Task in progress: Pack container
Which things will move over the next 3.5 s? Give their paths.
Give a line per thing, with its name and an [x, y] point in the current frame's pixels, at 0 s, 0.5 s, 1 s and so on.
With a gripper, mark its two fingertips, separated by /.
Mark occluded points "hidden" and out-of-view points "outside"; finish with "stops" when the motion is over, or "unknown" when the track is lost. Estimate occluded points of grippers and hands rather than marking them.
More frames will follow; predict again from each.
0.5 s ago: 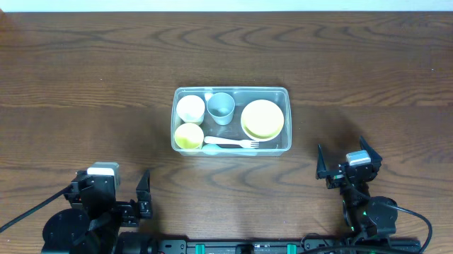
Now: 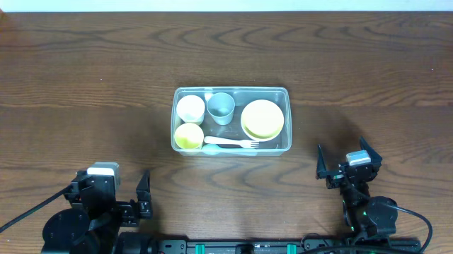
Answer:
robot's left gripper: [101, 169]/[146, 172] [103, 178]/[148, 181] [114, 158]/[154, 158] [119, 144]/[157, 143] stops

